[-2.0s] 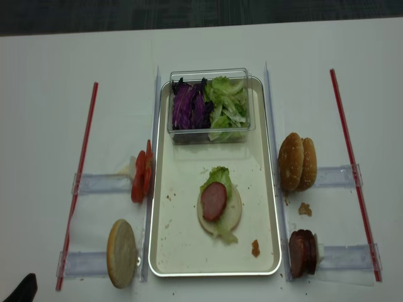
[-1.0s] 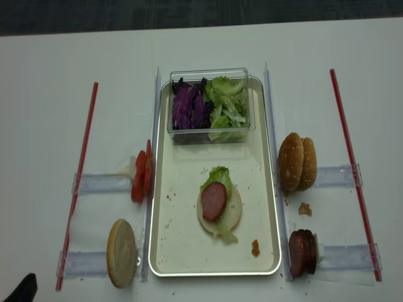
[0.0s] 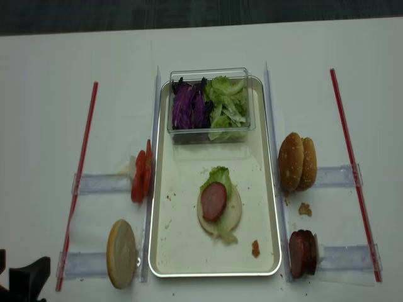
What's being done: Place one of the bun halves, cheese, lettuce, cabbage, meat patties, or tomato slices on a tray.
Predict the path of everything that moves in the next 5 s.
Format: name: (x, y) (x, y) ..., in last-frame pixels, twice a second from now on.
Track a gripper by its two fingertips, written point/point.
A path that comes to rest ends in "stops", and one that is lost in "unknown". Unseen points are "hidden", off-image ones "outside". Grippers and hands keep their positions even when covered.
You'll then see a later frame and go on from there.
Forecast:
black robot gripper: (3, 250)/(48, 258) (22, 203)/(63, 207) (44, 139)/(81, 142) (65, 76)/(101, 76) (96, 64)/(129, 66) (143, 67)/(173, 73) (162, 80)/(190, 86) (171, 97)/(196, 101) (178, 108)/(198, 112) (183, 109)/(189, 111) (184, 107)/(189, 109)

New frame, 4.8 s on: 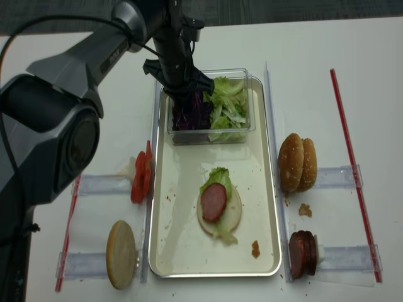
purple cabbage piece: (184, 108) (186, 103) (184, 98) (184, 113) (196, 161) (208, 190) (215, 193) stops
black robot gripper: (183, 109)/(188, 111) (184, 103)/(189, 104) (184, 96)/(189, 97) (183, 109)/(188, 110) (195, 157)/(200, 158) (209, 187)/(214, 189) (216, 189)/(221, 191) (217, 191)/(222, 192) (216, 190)/(222, 192) (212, 183)/(227, 191) (208, 176)/(231, 190)

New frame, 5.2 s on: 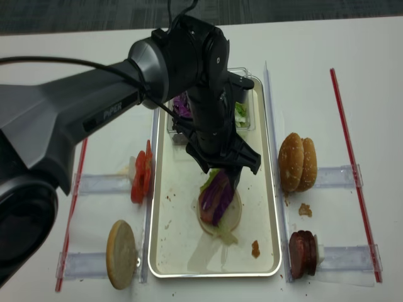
black robot gripper: (206, 173)/(234, 190) (202, 159)/(230, 175) (198, 144)/(227, 159) (172, 122)/(202, 131) (135, 103)/(165, 108) (111, 99)/(141, 101) (96, 101)/(128, 104) (69, 129)/(104, 132) (30, 175)/(69, 179) (0, 216)/(38, 216) (0, 242)/(34, 244)

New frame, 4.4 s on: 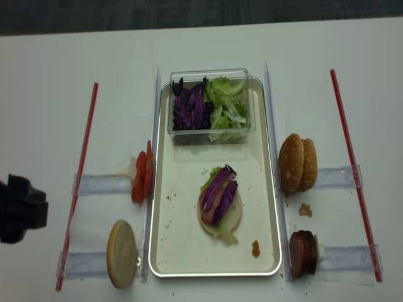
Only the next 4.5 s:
black robot gripper: (0, 211)/(39, 211) (0, 237)/(35, 239) (0, 263)/(31, 267) (0, 272)/(31, 276) (0, 270)/(30, 275) (0, 266)/(23, 271) stops

